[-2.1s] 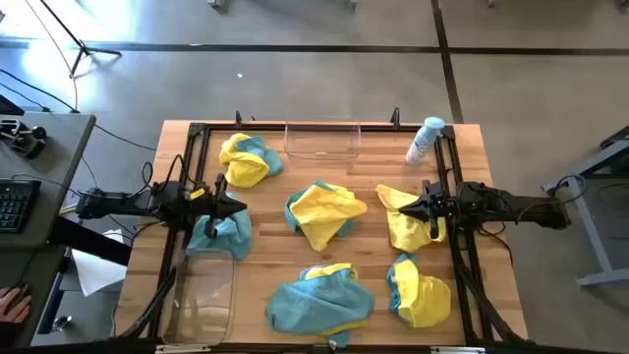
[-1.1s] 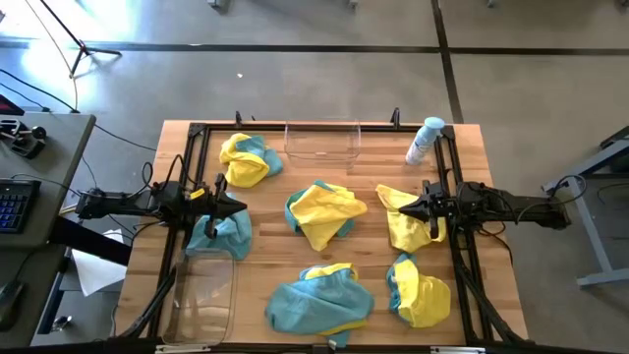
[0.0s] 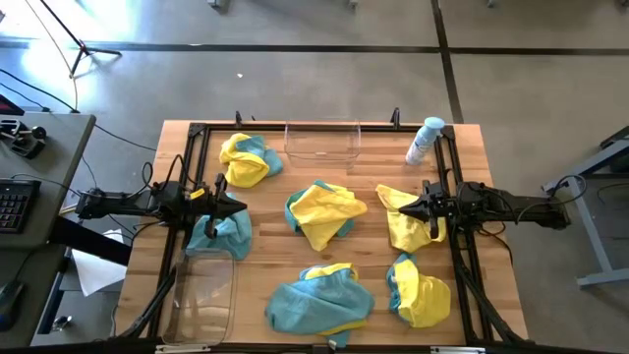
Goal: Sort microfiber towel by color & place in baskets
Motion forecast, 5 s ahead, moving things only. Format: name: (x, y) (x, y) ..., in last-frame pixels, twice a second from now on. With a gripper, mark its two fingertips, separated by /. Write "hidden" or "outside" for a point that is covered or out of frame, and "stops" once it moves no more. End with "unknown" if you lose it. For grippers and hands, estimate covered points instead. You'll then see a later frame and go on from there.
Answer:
teal microfiber towel: (221, 229) (221, 229) (221, 229) (221, 229) (221, 229) (221, 229) (221, 229) (220, 224) (220, 219) (220, 221) (222, 247)
robot's left gripper: (247, 208)/(247, 208) (247, 208)/(247, 208) (246, 203)/(246, 203) (243, 183)/(243, 183) (235, 206)/(235, 206) (228, 207)/(229, 216) (221, 219)/(223, 230) (218, 224)/(219, 231) (210, 220)/(210, 220) (208, 200)/(208, 200) (213, 239)/(213, 239)

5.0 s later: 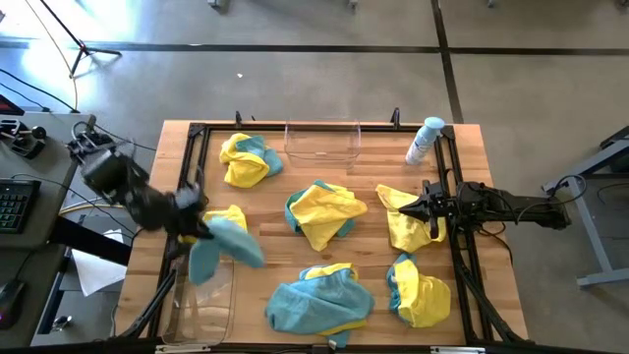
teal microfiber towel: (222, 247) (196, 306) (200, 303) (204, 301) stops
robot's left gripper: (213, 239)/(213, 239) (173, 296)/(173, 296) (184, 294)/(184, 294) (202, 300)/(202, 300) (210, 299)/(210, 299) (211, 298)/(211, 300) (205, 295)/(203, 304) (200, 295)/(198, 305) (221, 280)/(220, 289) (239, 245)/(240, 253) (261, 219)/(264, 226)

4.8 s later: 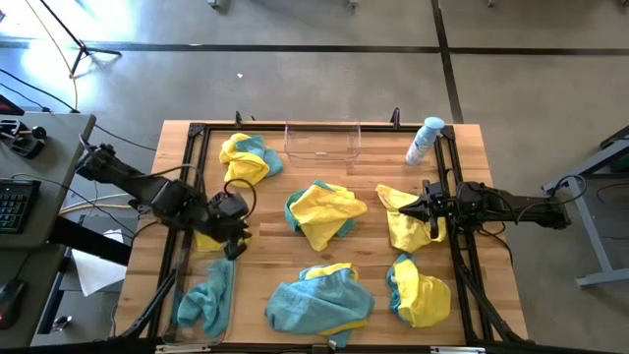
yellow microfiber towel: (325, 213) (325, 213) (325, 213) (325, 213) (325, 213) (326, 213) (322, 212) (320, 187) (322, 147) (321, 140) (322, 146)
robot's left gripper: (249, 227)/(252, 235) (266, 211)/(270, 218) (256, 203)/(259, 210) (238, 196)/(240, 204) (234, 196)/(235, 204) (233, 195)/(234, 203) (232, 195)/(233, 203) (234, 194)/(235, 202) (234, 193)/(235, 201) (233, 183)/(235, 191) (233, 180)/(235, 187)
robot's right gripper: (399, 211)/(399, 211) (398, 201)/(398, 201) (394, 187)/(394, 187) (353, 186)/(353, 186) (325, 207)/(327, 200) (324, 221)/(326, 211) (324, 212)/(324, 210) (317, 179)/(317, 178) (320, 133)/(320, 133) (322, 129)/(322, 129) (322, 147)/(322, 147)

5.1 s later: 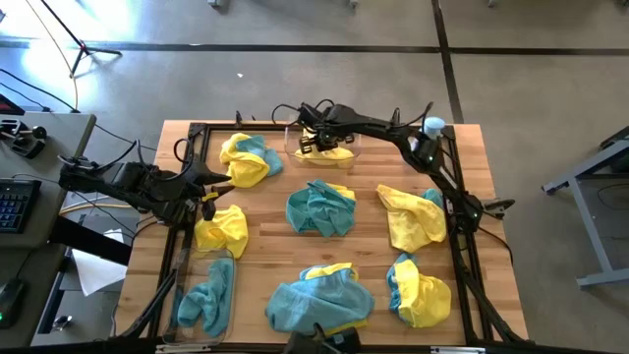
robot's left gripper: (232, 180)/(235, 187) (232, 180)/(235, 187) (233, 180)/(235, 188) (233, 182)/(235, 190) (236, 186)/(239, 193) (257, 202)/(260, 209) (287, 231)/(287, 240) (303, 269)/(304, 278) (302, 288)/(302, 297) (302, 296)/(302, 301) (312, 287)/(312, 287)
robot's right gripper: (322, 148)/(322, 148) (318, 148)/(321, 148) (320, 137)/(326, 136) (325, 151)/(325, 150) (328, 183)/(328, 183) (368, 211)/(368, 211) (388, 223)/(388, 223) (392, 226)/(392, 226) (402, 238)/(402, 238) stops

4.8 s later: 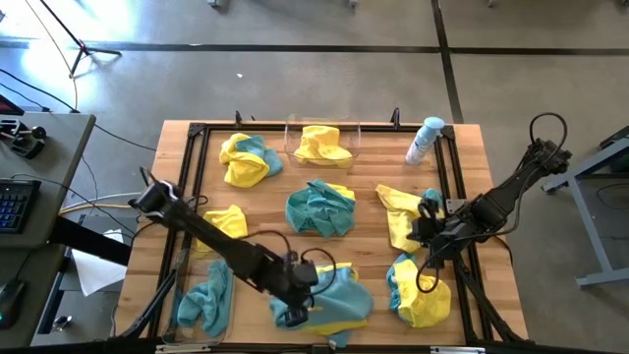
teal microfiber towel: (320, 299) (309, 287) (249, 292) (211, 276) (205, 279) (204, 284) (207, 290) (207, 290) (207, 289) (207, 292) (207, 294)
robot's left gripper: (309, 295)/(309, 295) (296, 280)/(296, 280) (240, 279)/(240, 279) (193, 266)/(193, 266) (165, 264)/(165, 264) (193, 281)/(193, 281) (211, 300)/(211, 300) (184, 284)/(184, 284) (173, 288)/(173, 288) (208, 286)/(208, 286) (215, 292)/(215, 292)
robot's right gripper: (408, 238)/(408, 238) (405, 235)/(405, 235) (403, 233)/(403, 233) (394, 220)/(394, 220) (391, 210)/(391, 210) stops

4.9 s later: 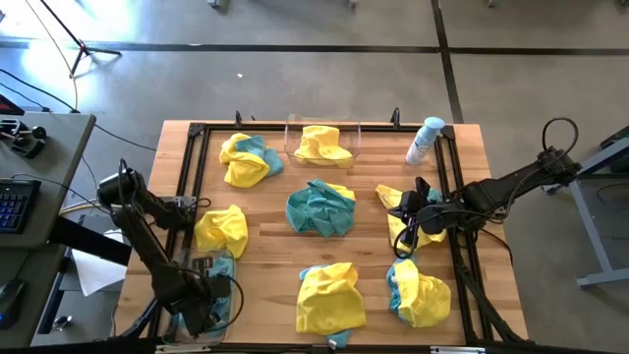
yellow microfiber towel: (412, 217) (412, 217) (412, 217) (412, 217) (412, 217) (412, 217) (412, 217) (412, 218) (401, 213) (384, 205) (369, 116)
teal microfiber towel: (421, 210) (421, 210) (421, 210) (421, 210) (421, 210) hidden hidden hidden hidden (379, 193) (370, 178)
robot's left gripper: (215, 293)/(215, 293) (217, 290)/(217, 293) (211, 283)/(211, 293) (207, 271)/(205, 281) (239, 225)/(241, 233) (262, 197)/(264, 202) (262, 185)/(265, 190) (254, 174)/(255, 179) (238, 167)/(239, 172) stops
robot's right gripper: (388, 212)/(388, 212) (388, 212)/(388, 212) (388, 211)/(388, 211) (384, 208)/(384, 208) (381, 193)/(381, 193) (401, 202)/(406, 198) (411, 203)/(421, 199) (410, 214)/(420, 209) (412, 209)/(413, 209) (389, 165)/(389, 165) (370, 85)/(370, 85)

